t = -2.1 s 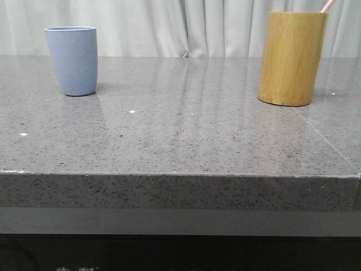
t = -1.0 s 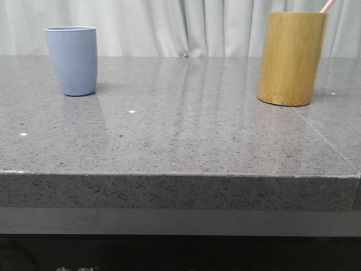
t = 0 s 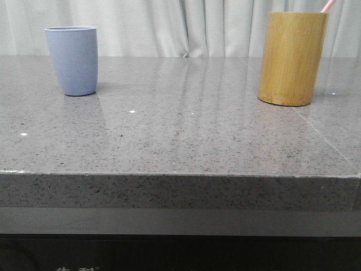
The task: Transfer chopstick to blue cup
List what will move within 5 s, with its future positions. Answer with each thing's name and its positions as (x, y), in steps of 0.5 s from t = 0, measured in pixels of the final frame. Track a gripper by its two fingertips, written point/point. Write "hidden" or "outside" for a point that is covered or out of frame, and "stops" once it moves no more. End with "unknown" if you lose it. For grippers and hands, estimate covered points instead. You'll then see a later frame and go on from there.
blue cup: (74, 60) (74, 60) (74, 60) (74, 60) (74, 60) (74, 60) (74, 60) (93, 49) (140, 43) (176, 60) (175, 63)
black gripper: outside outside outside outside outside (34, 28)/(71, 29) (47, 42)/(62, 39) (67, 26)/(80, 25) (115, 17)/(129, 16) (153, 35)/(169, 34) (152, 38)/(168, 37)

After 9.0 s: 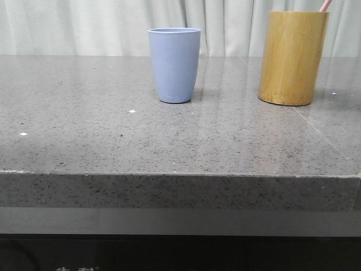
pink chopstick: (316, 21) hidden hidden (172, 7) (172, 19) (177, 25) (186, 27) (196, 29) stops

